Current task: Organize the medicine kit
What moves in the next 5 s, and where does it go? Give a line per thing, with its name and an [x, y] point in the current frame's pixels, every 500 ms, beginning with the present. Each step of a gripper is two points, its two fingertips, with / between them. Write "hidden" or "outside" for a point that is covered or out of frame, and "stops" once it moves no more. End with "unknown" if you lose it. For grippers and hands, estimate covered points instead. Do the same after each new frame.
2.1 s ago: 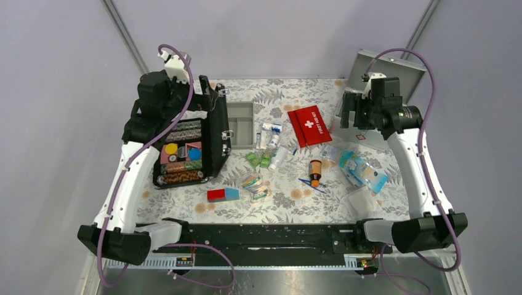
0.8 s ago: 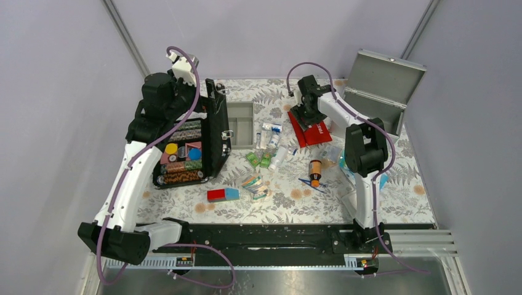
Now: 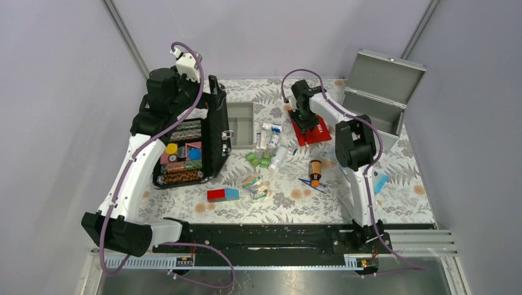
red first aid pouch: [309, 125] [298, 115] [295, 112] [302, 134] [308, 152] [310, 151] [315, 147] [308, 136] [299, 119] [290, 101] [282, 86]
brown medicine bottle: [315, 173] [315, 173] [315, 173] [316, 173] [317, 173] [318, 173] [324, 174] stops
robot's left gripper: [202, 86]/[226, 92] [213, 78]/[237, 83] [227, 81]/[250, 85] [227, 91]/[249, 94] [224, 94]/[246, 97] [224, 94]/[246, 97] [224, 94]/[246, 97] [226, 94]/[248, 97] [251, 82]/[270, 85] [266, 81]/[282, 81] [271, 80]/[273, 80]
robot's right gripper: [305, 135]/[311, 131] [302, 120]/[302, 120] [299, 107]/[299, 107] [304, 147]/[313, 145] [301, 148]/[311, 144] [302, 152]/[314, 144] [312, 149]/[314, 147] [307, 129]/[307, 129] [295, 84]/[295, 84] [287, 85]/[287, 85] [286, 84]/[286, 84]

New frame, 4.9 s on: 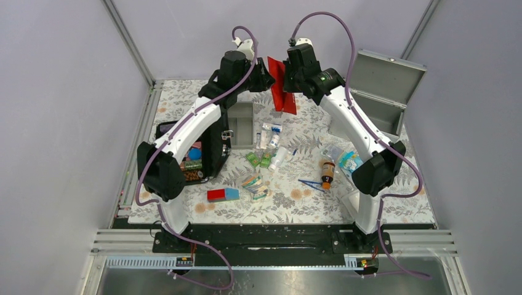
red first aid pouch: [282, 86] [279, 86] [278, 86] [267, 92] [262, 98] [262, 99] [261, 100] [261, 100] [261, 100] [259, 102] [255, 103]
large light blue packet: [364, 173] [364, 173] [364, 173] [364, 173] [364, 173] [364, 173] [362, 172] [360, 172] [357, 170] [337, 154] [312, 147]
robot's left gripper: [271, 80]/[274, 80] [267, 80]/[275, 80] [273, 82]/[274, 82] [263, 89]/[263, 89] [259, 95]/[260, 95] [260, 96]/[260, 96] [259, 97]/[260, 97] [259, 98]/[259, 98] [259, 97]/[259, 98] [258, 97]/[258, 97] [249, 93]/[249, 93]
robot's right gripper: [286, 84]/[286, 84] [285, 84]/[285, 84] [282, 85]/[282, 85] [275, 96]/[289, 94] [323, 148]/[338, 139] [355, 179]/[363, 171] [357, 171]/[365, 164] [353, 176]/[362, 168] [358, 174]/[359, 173] [347, 145]/[347, 145] [298, 146]/[304, 144]

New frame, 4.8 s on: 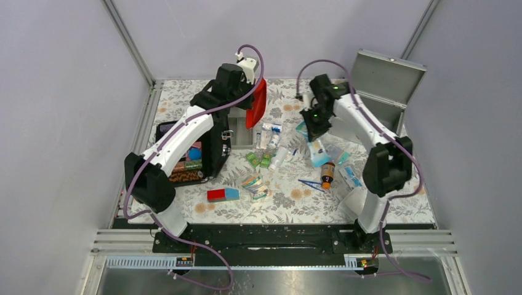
red first aid pouch: [256, 103] [252, 101] [248, 99] [248, 98] [247, 96] [247, 97] [244, 100] [240, 101] [249, 99] [261, 94] [266, 93]
large light blue packet: [314, 145] [308, 151] [302, 156] [304, 159] [303, 161] [303, 161] [303, 161] [302, 158] [294, 132] [275, 102] [266, 90]
robot's left gripper: [253, 98]/[253, 98] [245, 90]/[245, 90] [245, 95]/[245, 96] [245, 96]/[246, 96] [243, 92]/[243, 92] [243, 92]/[243, 93] [241, 95]/[241, 95] [235, 97]/[235, 97] [239, 95]/[239, 95] [258, 90]/[258, 90] [266, 89]/[266, 89]
robot's right gripper: [311, 141]/[311, 141] [293, 142]/[303, 137] [307, 150]/[314, 142] [304, 147]/[310, 143] [306, 161]/[308, 159] [306, 157]/[314, 152] [297, 155]/[310, 151] [301, 158]/[308, 156] [305, 150]/[305, 150] [277, 98]/[277, 98] [262, 81]/[262, 81]

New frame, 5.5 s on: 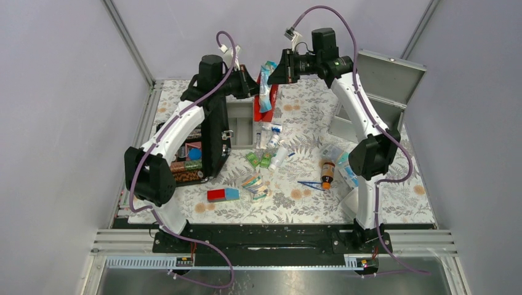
red first aid pouch: [266, 95] [264, 95] [262, 96] [259, 96] [268, 100] [273, 100] [274, 105] [271, 114] [268, 121] [268, 125] [268, 127]
large light blue packet: [267, 88] [267, 94] [267, 101] [268, 98] [271, 101] [273, 100] [275, 105] [273, 115] [272, 123] [272, 126] [273, 129]
robot's left gripper: [263, 89]/[263, 89] [263, 89]/[263, 89] [263, 93]/[263, 93] [266, 92]/[266, 92] [270, 96]/[270, 96] [272, 93]/[272, 93] [271, 100]/[271, 100] [268, 112]/[268, 112] [267, 116]/[268, 116] [268, 118]/[268, 118] [270, 121]/[270, 121]
robot's right gripper: [266, 82]/[267, 82] [271, 81]/[271, 81] [266, 100]/[268, 100] [266, 100]/[276, 102] [270, 111]/[288, 110] [272, 111]/[286, 102] [287, 104]/[292, 96] [283, 110]/[284, 104] [282, 114]/[282, 111] [280, 120]/[279, 114] [280, 117]/[280, 105]

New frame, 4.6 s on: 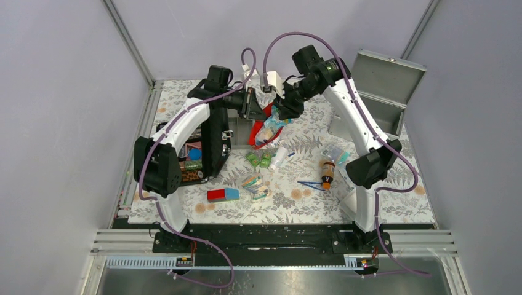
red first aid pouch: [268, 125] [268, 128] [268, 133] [270, 140] [269, 141] [267, 138] [269, 134] [266, 119] [264, 110] [262, 101] [262, 97]
large light blue packet: [272, 126] [274, 130] [272, 134] [265, 136] [263, 138] [264, 138] [266, 136] [265, 123] [263, 113] [262, 103] [262, 100]
robot's left gripper: [269, 119]/[269, 119] [270, 121]/[270, 121] [272, 123]/[272, 123] [269, 129]/[269, 129] [268, 129]/[268, 129] [267, 129]/[267, 129] [269, 128]/[269, 128] [266, 112]/[266, 112] [258, 103]/[258, 103] [258, 94]/[258, 94] [257, 91]/[257, 91]
robot's right gripper: [280, 119]/[279, 113] [282, 122]/[282, 113] [280, 126]/[280, 126] [271, 127]/[271, 127] [269, 125]/[269, 125] [278, 133]/[277, 130] [277, 126]/[278, 114] [276, 124]/[286, 116] [277, 141]/[288, 130] [324, 155]/[334, 147] [346, 177]/[355, 169]

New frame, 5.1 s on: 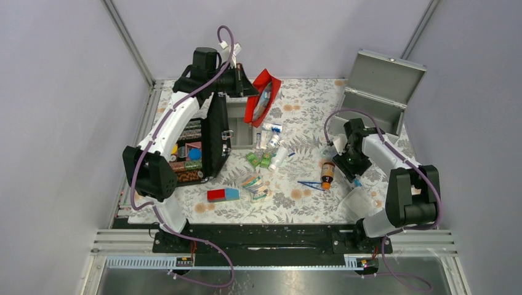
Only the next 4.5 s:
clear bag of blue and white sachets: [351, 175] [351, 174] [351, 174] [348, 154] [336, 122] [297, 100] [257, 79] [256, 81] [259, 84] [262, 87]
robot's left gripper: [258, 92]/[258, 92] [259, 93]/[259, 93] [259, 94]/[259, 94] [260, 92]/[260, 92] [252, 88]/[252, 88] [254, 84]/[254, 84] stops
robot's right gripper: [350, 181]/[359, 175] [355, 183]/[361, 178] [356, 182]/[361, 179] [360, 181]/[360, 181] [348, 120]/[348, 120] [287, 85]/[287, 85] [258, 88]/[258, 88] [258, 92]/[258, 92] [259, 98]/[259, 98] [264, 94]/[268, 94]

